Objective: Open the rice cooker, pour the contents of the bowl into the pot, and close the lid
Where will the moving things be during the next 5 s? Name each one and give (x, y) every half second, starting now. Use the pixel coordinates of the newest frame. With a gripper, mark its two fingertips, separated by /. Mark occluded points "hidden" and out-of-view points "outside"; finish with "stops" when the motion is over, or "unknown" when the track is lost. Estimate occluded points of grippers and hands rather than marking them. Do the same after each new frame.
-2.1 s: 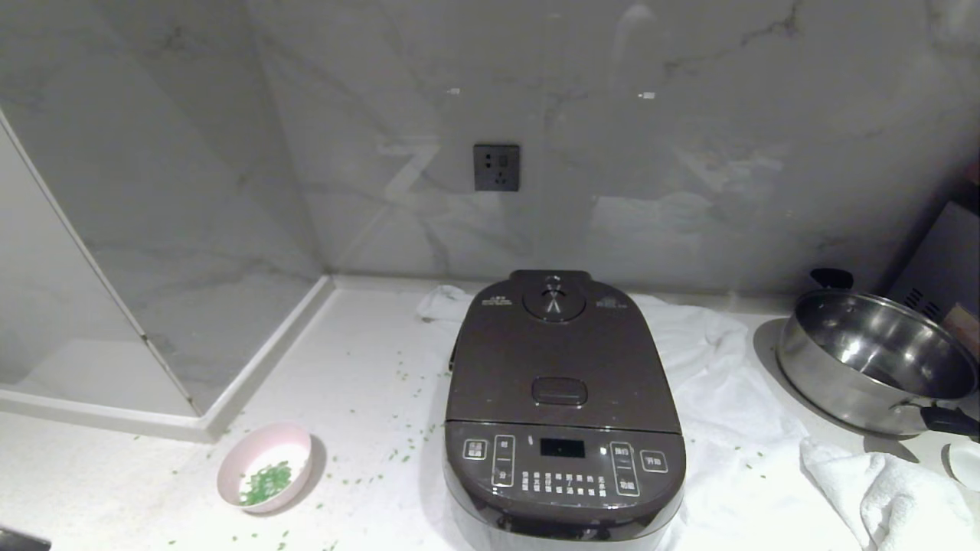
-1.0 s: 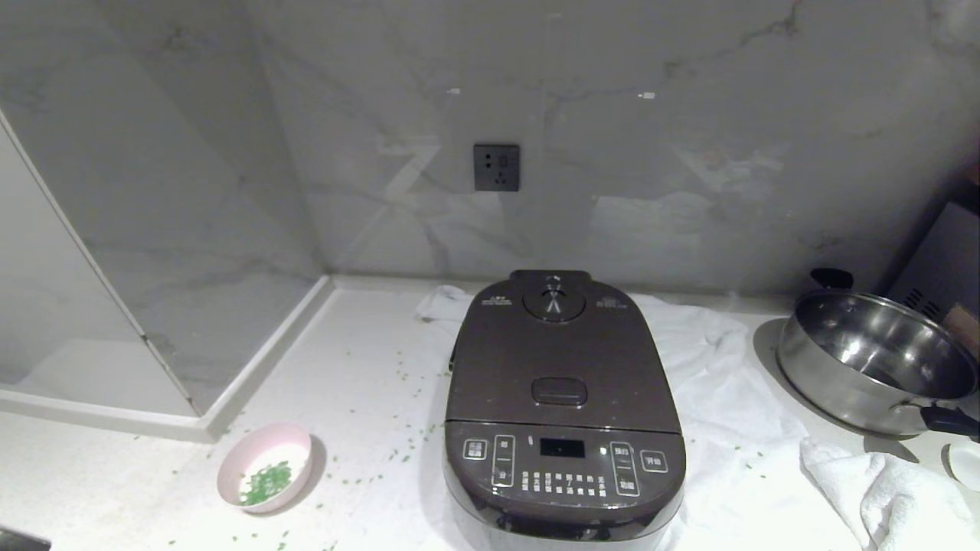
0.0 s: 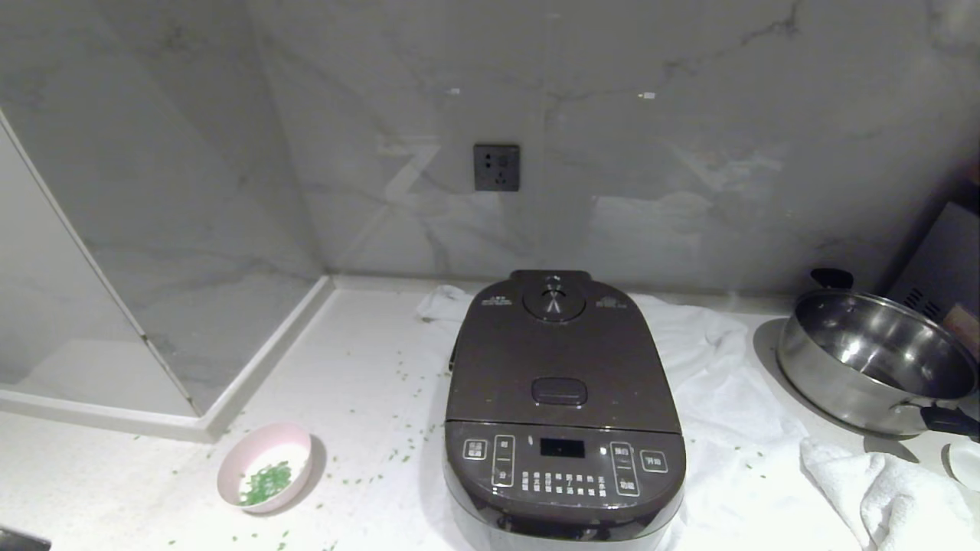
robot's right gripper: outside outside outside outside outside outside (940, 361)/(941, 360) (694, 296)/(696, 296) (610, 362)/(612, 362) (568, 391)/(569, 390) (541, 378)/(543, 377)

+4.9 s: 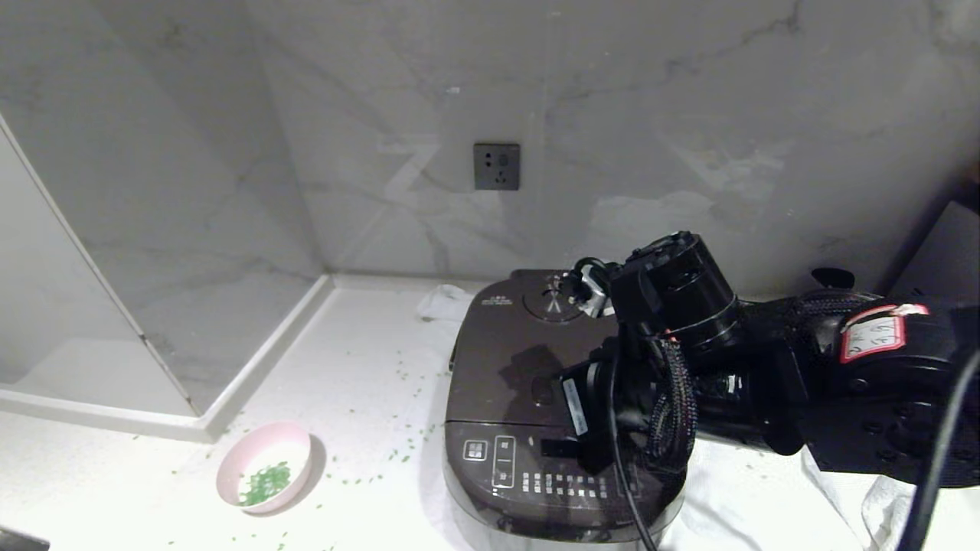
rice cooker lid: (560, 350) (560, 350) (560, 350) (560, 350) (560, 350) (561, 342) (563, 213) stops
robot's right gripper: (554, 386)/(555, 386) (530, 377)/(532, 376) (544, 383)/(546, 382) (550, 400)/(551, 400) (548, 421)/(549, 421) (553, 408)/(554, 407) (547, 324)/(549, 323) (594, 249)/(595, 248) (898, 166)/(900, 166) outside outside

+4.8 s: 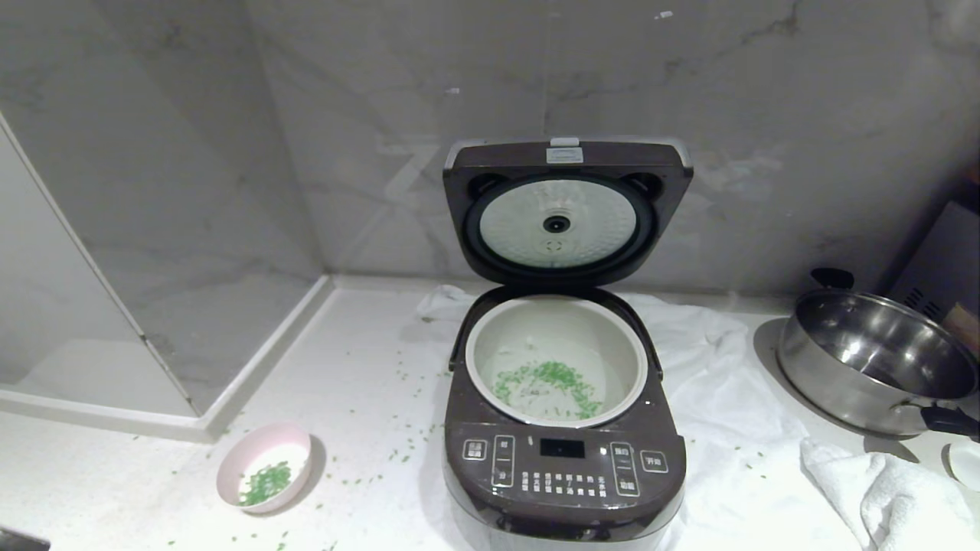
rice cooker lid: (563, 213) (563, 213) (563, 213) (563, 213) (554, 197) (547, 188) (630, 189) (826, 211) (927, 247) (955, 282) (966, 316)
chrome faucet handle: hidden hidden hidden hidden hidden hidden hidden (106, 357) (204, 323) (226, 326) (209, 344)

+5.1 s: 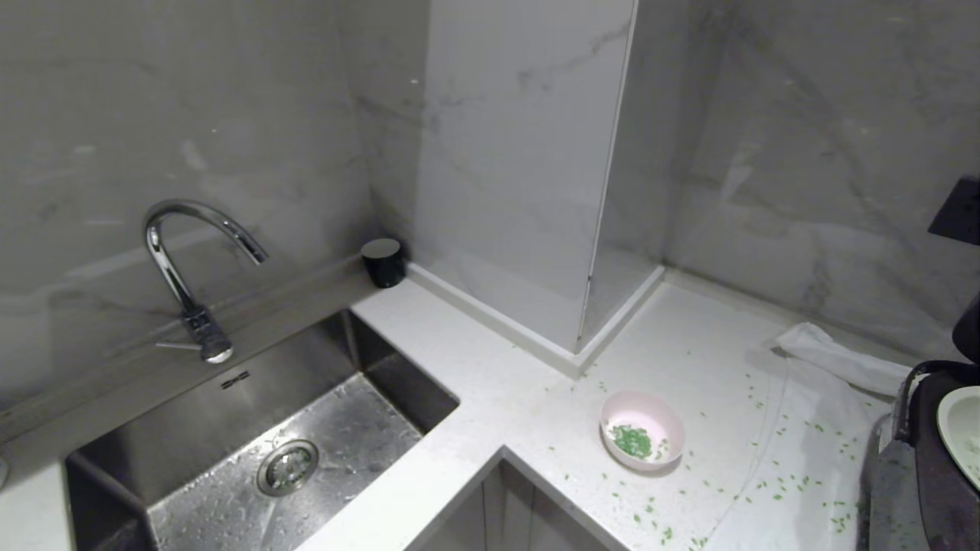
robot's left gripper: outside outside outside (13, 486)/(19, 486) (121, 362)/(126, 361) (169, 356)/(174, 354) (158, 360)/(179, 349) (146, 359)/(197, 330) (131, 360)/(189, 325) (128, 359)/(189, 321) (147, 354)/(184, 329)

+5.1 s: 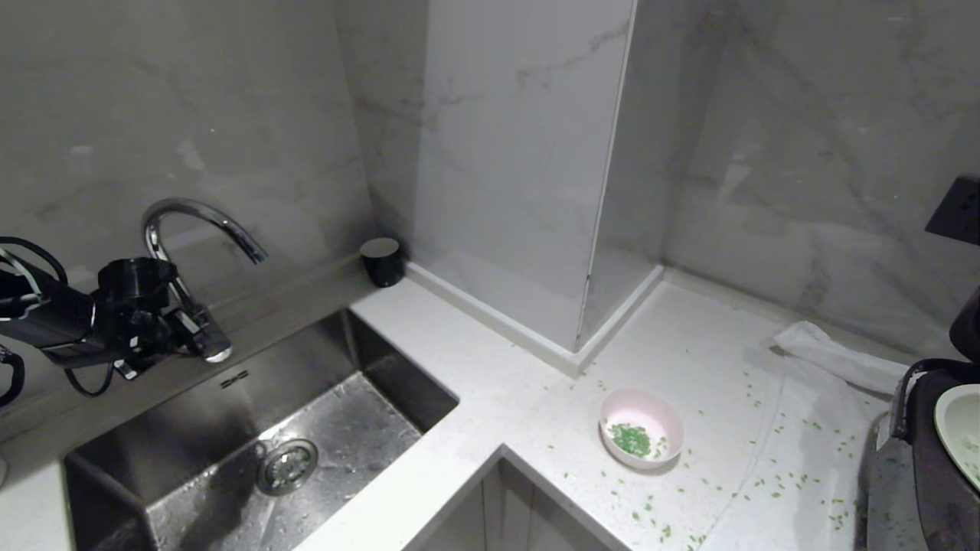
robot's left gripper: (151, 354)/(180, 334) (162, 346)/(167, 342) (161, 350)/(166, 346) (161, 351)/(166, 348) (163, 354)/(168, 350) (165, 360)/(171, 356) (166, 361)/(172, 357) (154, 370)/(183, 352) (143, 378)/(193, 346) (145, 370)/(203, 332) (155, 371)/(205, 338)

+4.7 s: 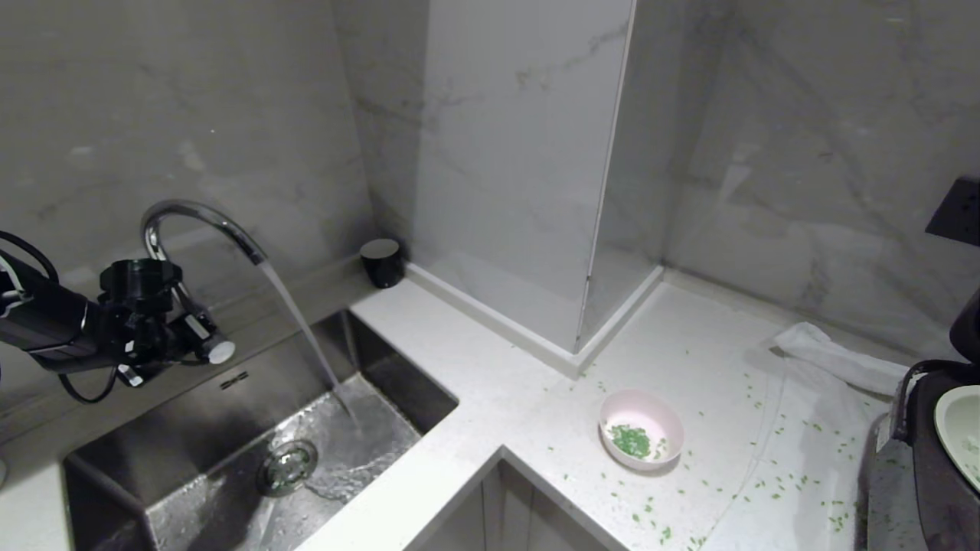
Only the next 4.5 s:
robot's left gripper: (147, 372)/(207, 333) (163, 365)/(199, 340) (179, 353)/(182, 351) (169, 359)/(172, 356) (170, 352)/(173, 350) (158, 358)/(183, 341) (149, 365)/(196, 333) (160, 356)/(185, 339) (170, 349)/(173, 348) (169, 355)/(171, 353)

